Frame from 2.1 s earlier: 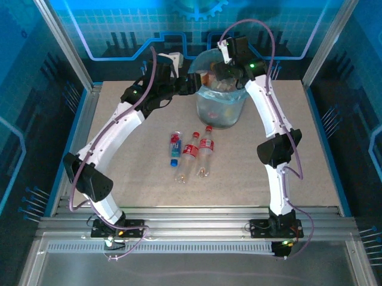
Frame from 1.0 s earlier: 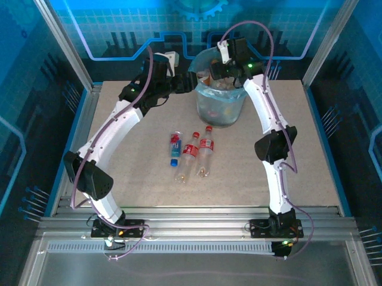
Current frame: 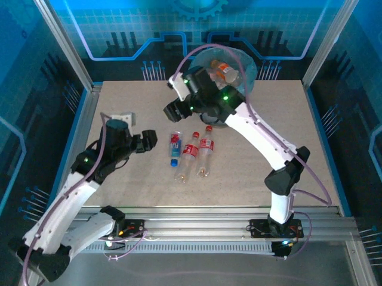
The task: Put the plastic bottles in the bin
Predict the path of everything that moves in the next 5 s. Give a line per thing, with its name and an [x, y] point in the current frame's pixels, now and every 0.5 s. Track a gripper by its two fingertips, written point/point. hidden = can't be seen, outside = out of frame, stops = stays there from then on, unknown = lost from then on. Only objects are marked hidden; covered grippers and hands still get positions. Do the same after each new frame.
clear bottle with red label and red cap: [205, 151] [205, 151] [205, 151] [205, 151] [206, 142] [207, 129] [209, 102] [209, 67] [211, 67] [216, 69] [220, 70]
robot's left gripper: [134, 136]/[153, 133] [128, 159]/[146, 156] [133, 159]/[151, 156] [142, 159]/[158, 156] [145, 158]/[162, 155] [149, 142]/[166, 140] [157, 103]/[174, 102] [163, 92]/[181, 92] stops
robot's right gripper: [169, 110]/[184, 99] [189, 145]/[206, 137] [202, 147]/[220, 141] [204, 150]/[220, 148] [205, 154]/[217, 154] [208, 153]/[218, 152] [203, 110]/[213, 105] [202, 67]/[213, 59] [211, 75]/[226, 63] [214, 75]/[226, 67] [223, 82]/[233, 77]

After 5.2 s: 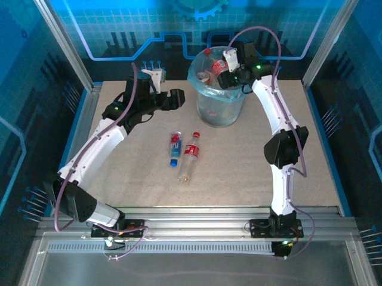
clear bottle with red label and red cap: [189, 157] [189, 157] [189, 157] [189, 157] [189, 157] [190, 157] [193, 151] [201, 112] [204, 89] [206, 70] [208, 65]
robot's left gripper: [164, 95]/[182, 94] [164, 95]/[181, 94] [156, 112]/[173, 112] [151, 140]/[168, 139] [148, 142]/[165, 142] [146, 145]/[164, 144] [146, 144]/[164, 144] [147, 134]/[164, 133] [156, 111]/[173, 108] [165, 92]/[183, 90] [166, 92]/[183, 90]
robot's right gripper: [221, 81]/[233, 77] [215, 73]/[231, 66] [196, 112]/[212, 99] [191, 140]/[210, 132] [185, 157]/[203, 155] [188, 161]/[199, 160] [192, 156]/[202, 154] [200, 126]/[209, 121] [214, 70]/[225, 65] [207, 66]/[217, 61] [210, 77]/[219, 72]

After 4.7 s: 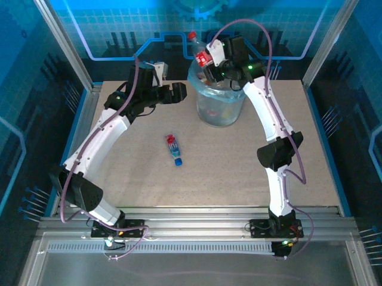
clear bottle with red label and red cap: [221, 70] [222, 70] [224, 70] [228, 69] stops
clear bottle with red label and red cap: [207, 63] [209, 67] [212, 69] [215, 68] stops
robot's left gripper: [166, 91]/[183, 90] [165, 92]/[183, 91] [164, 91]/[182, 90] [162, 91]/[181, 90] [160, 91]/[179, 89] [160, 91]/[178, 90] [160, 91]/[178, 90] [160, 91]/[178, 90] [159, 90]/[178, 89] [151, 102]/[170, 101] [140, 136]/[158, 135]
robot's right gripper: [207, 72]/[217, 67] [210, 78]/[221, 72] [215, 79]/[225, 74] [217, 72]/[230, 68] [218, 75]/[229, 71] [216, 77]/[227, 73] [218, 70]/[233, 65] [219, 71]/[226, 69] [218, 68]/[230, 64] [199, 72]/[215, 65] [165, 120]/[181, 109]

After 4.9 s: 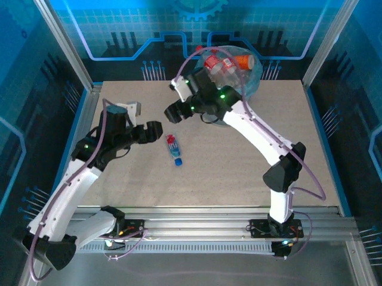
small bottle with blue cap: [174, 149] [174, 149] [174, 149] [184, 115] [194, 82] [242, 42] [239, 56] [244, 57] [242, 63] [243, 65] [244, 69]
robot's left gripper: [141, 128]/[160, 126] [136, 154]/[155, 151] [135, 155]/[154, 153] [135, 155]/[153, 153] [143, 118]/[161, 115] [188, 73]/[205, 73] [197, 76]/[214, 76] stops
robot's right gripper: [169, 113]/[185, 103] [164, 138]/[180, 128] [166, 147]/[181, 138] [168, 144]/[178, 138] [186, 78]/[198, 73] [235, 35]/[248, 34] [232, 51]/[244, 48] [236, 54]/[249, 50] [234, 54]/[251, 47] [233, 40]/[242, 37] [231, 55]/[240, 52]

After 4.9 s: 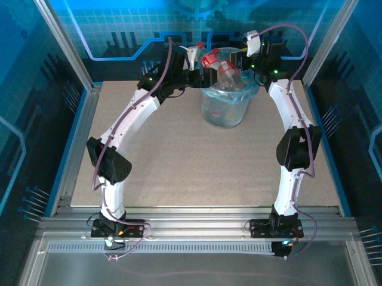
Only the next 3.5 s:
robot's left gripper: [198, 76]/[215, 76] [194, 77]/[211, 75] [159, 87]/[179, 85] [123, 129]/[145, 126] [121, 133]/[143, 131] [117, 136]/[137, 134] [123, 131]/[142, 130] [125, 133]/[144, 133]
robot's right gripper: [232, 55]/[240, 52] [229, 51]/[246, 46] [254, 70]/[278, 70] [263, 135]/[285, 139] [263, 142]/[284, 146] [252, 141]/[272, 141] [249, 132]/[269, 131] [250, 133]/[270, 132]

